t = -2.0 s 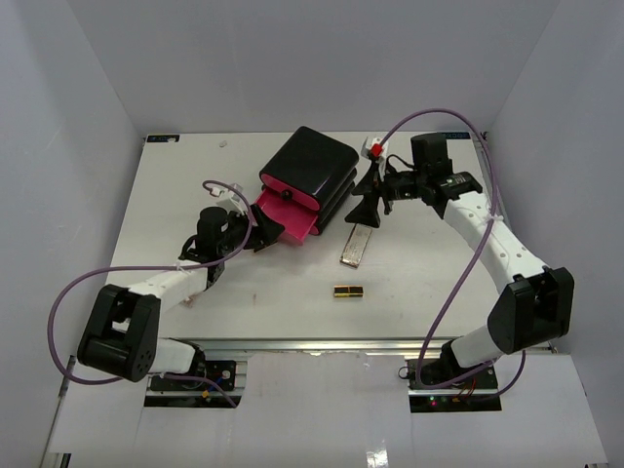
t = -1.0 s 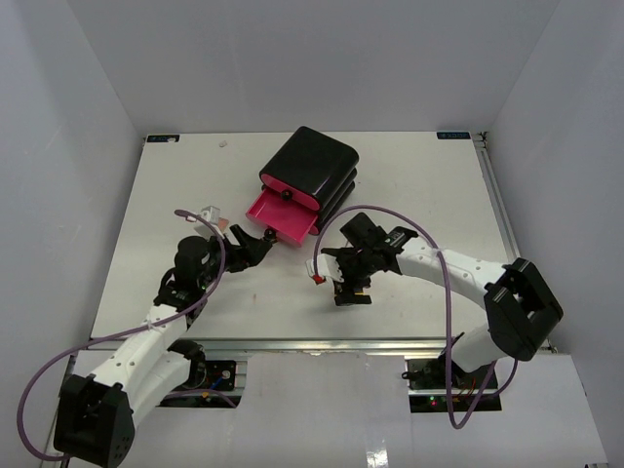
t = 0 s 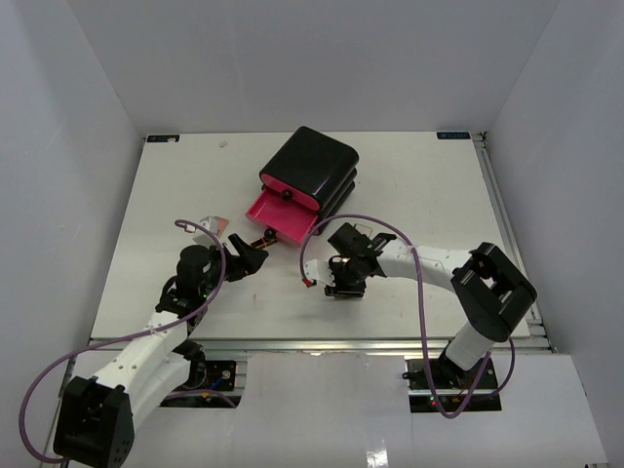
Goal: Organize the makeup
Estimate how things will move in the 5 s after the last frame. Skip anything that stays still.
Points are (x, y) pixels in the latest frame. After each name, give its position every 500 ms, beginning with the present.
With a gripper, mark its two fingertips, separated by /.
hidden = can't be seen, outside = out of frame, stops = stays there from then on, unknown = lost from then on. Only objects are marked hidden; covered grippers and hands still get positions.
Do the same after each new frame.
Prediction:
black and gold lipstick: (347, 292) (305, 241) (285, 214) (286, 218) stops
robot's left gripper: (247, 258)/(267, 252) (249, 263)/(269, 258) (248, 266)/(268, 260) (248, 262)/(269, 257) (251, 253)/(275, 253) (246, 239)/(271, 248) (245, 240)/(268, 251) (249, 240)/(269, 250) (256, 245)/(263, 248) (253, 249)/(260, 251) (254, 258)/(262, 259)
robot's right gripper: (343, 298)/(341, 288) (308, 254)/(306, 245) (277, 216)/(278, 208) (280, 224)/(286, 205) (317, 224)/(320, 193) (341, 246)/(343, 216) (350, 246)/(352, 216) stops

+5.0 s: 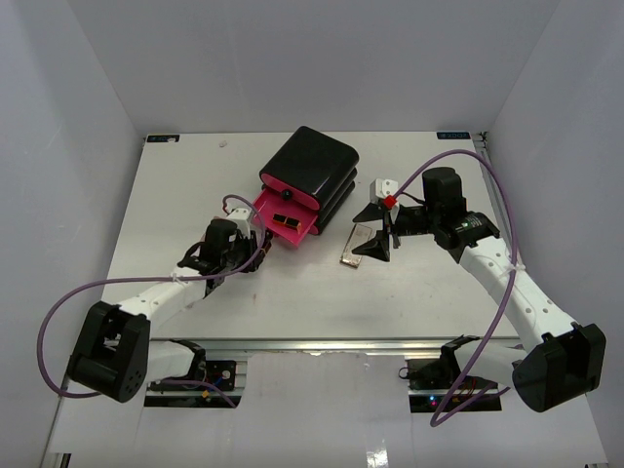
pink drawer with black knob: (281, 218) (281, 218) (281, 218) (282, 216) (282, 215) (282, 215) (282, 215) (282, 215) (282, 215) (298, 196) (307, 185)
black and gold lipstick: (287, 221) (287, 221) (287, 221) (287, 220) (287, 219) (287, 219) (287, 219) (287, 219) (287, 219) (299, 205) hidden
black and gold lipstick: (260, 253) (282, 268) (295, 232) (282, 212) (269, 203) (267, 204) (266, 205) (266, 205) (266, 205) hidden hidden
robot's left gripper: (254, 257)/(262, 258) (276, 275)/(283, 277) (288, 241)/(295, 244) (268, 213)/(276, 215) (260, 206)/(268, 208) (256, 200)/(276, 205) (252, 199)/(261, 200) (252, 252)/(254, 251) (260, 245)/(263, 244) (274, 222)/(276, 221) (278, 205)/(283, 203)
robot's right gripper: (351, 250)/(352, 221) (351, 250)/(353, 221) (353, 248)/(356, 219) (356, 250)/(359, 221) (357, 249)/(360, 221) (357, 249)/(360, 220) (357, 246)/(361, 219) (343, 169)/(363, 157) (337, 141)/(358, 137) (335, 149)/(350, 145) (334, 154)/(348, 150)

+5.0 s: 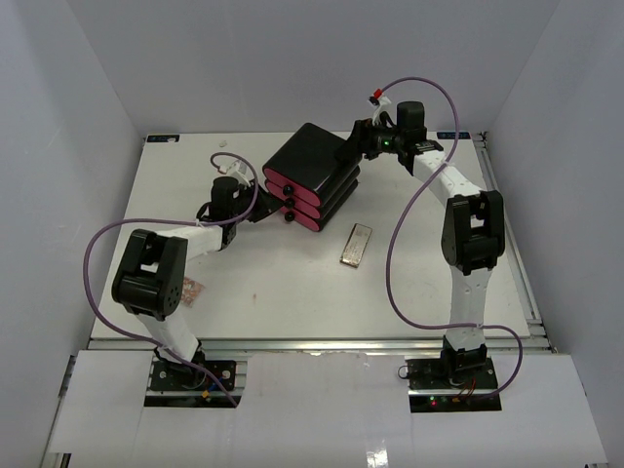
pink drawer with black knob: (308, 199) (308, 200) (309, 201) (309, 201) (309, 201) (309, 201) (309, 201) (298, 212) (287, 226) stops
robot's left gripper: (279, 205)/(283, 203) (266, 217)/(281, 212) (279, 229)/(292, 224) (286, 223)/(295, 219) (284, 234)/(288, 232) (268, 251)/(283, 247) (282, 219)/(295, 216) (284, 222)/(291, 220) (270, 247)/(279, 244) (259, 236)/(279, 234) (238, 227)/(261, 225)
robot's right gripper: (334, 154)/(348, 150) (334, 156)/(349, 150) (336, 157)/(350, 151) (336, 158)/(351, 152) (337, 159)/(351, 153) (339, 161)/(354, 154) (340, 162)/(355, 155) (340, 162)/(355, 155) (342, 163)/(358, 155) (369, 158)/(390, 143) (354, 241)/(380, 232)

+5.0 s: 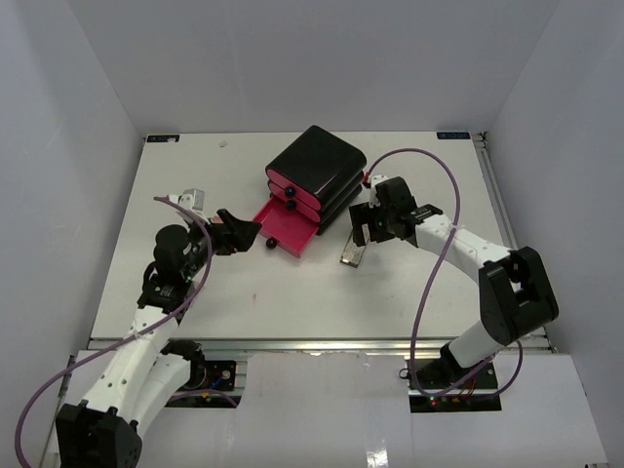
long gold makeup palette: (356, 246) (356, 246) (356, 246) (356, 246) (357, 247) (356, 247) (360, 245) (371, 241) (374, 237) (351, 255) (294, 225)
robot's left gripper: (236, 224)/(260, 223) (230, 226)/(255, 226) (228, 228)/(253, 227) (227, 229)/(252, 228) (226, 229)/(252, 228) (226, 230)/(251, 228) (224, 229)/(250, 228) stops
robot's right gripper: (354, 240)/(380, 233) (347, 236)/(374, 237) (346, 238)/(373, 241) (354, 239)/(379, 240) (344, 247)/(369, 246) (344, 246)/(371, 244) (346, 247)/(373, 244) (367, 244)/(386, 243) (374, 235)/(392, 233) (341, 263)/(349, 247) (279, 231)/(284, 212)

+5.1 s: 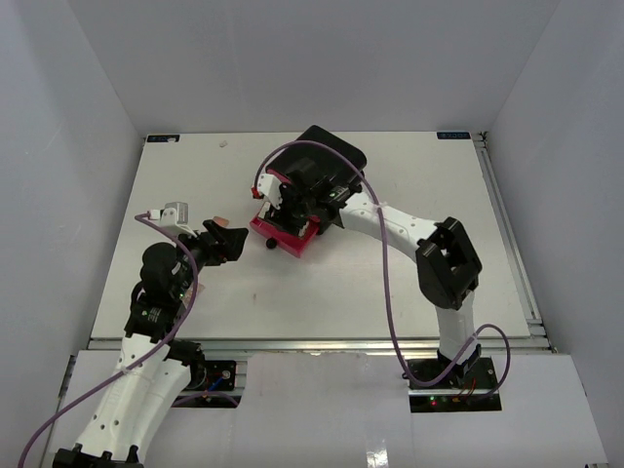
pink blush palette: (214, 234) (214, 234) (214, 234) (214, 234) (214, 232) (214, 230) (215, 230) (216, 224) (227, 214) (259, 214) (279, 214)
robot's left gripper: (219, 231)/(245, 228) (218, 232)/(244, 229) (219, 233)/(245, 229) (231, 230)/(258, 226) (200, 235)/(227, 240) (201, 233)/(226, 241) (205, 233)/(227, 238) (209, 230)/(225, 231) (223, 222)/(236, 214) (261, 221)/(269, 209) (276, 222)/(284, 209)
robot's right gripper: (278, 230)/(283, 212) (277, 228)/(284, 208) (277, 238)/(284, 214) (336, 256)/(333, 220) (354, 278)/(346, 243) stops

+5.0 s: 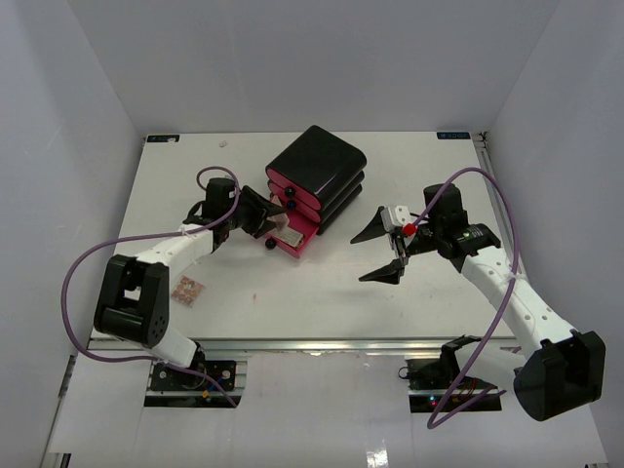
pink blush palette: (279, 214) (275, 214) (273, 215) (271, 217) (273, 216) (273, 217) (275, 225) stops
robot's left gripper: (276, 223)/(284, 209) (278, 228)/(289, 207) (273, 221)/(285, 203) (267, 217)/(276, 205) (278, 224)/(285, 218) (277, 235)/(284, 229) (274, 235)/(282, 230) (253, 215)/(274, 204) (203, 269)/(220, 245) (178, 303)/(193, 274) (180, 303)/(198, 276)
robot's right gripper: (358, 277)/(350, 242) (359, 276)/(352, 241) (359, 276)/(352, 241) (360, 275)/(352, 240) (359, 275)/(352, 241) (359, 274)/(352, 240) (359, 274)/(352, 240) (360, 274)/(353, 239) (360, 262)/(359, 230) (360, 254)/(363, 223) (361, 255)/(364, 224)

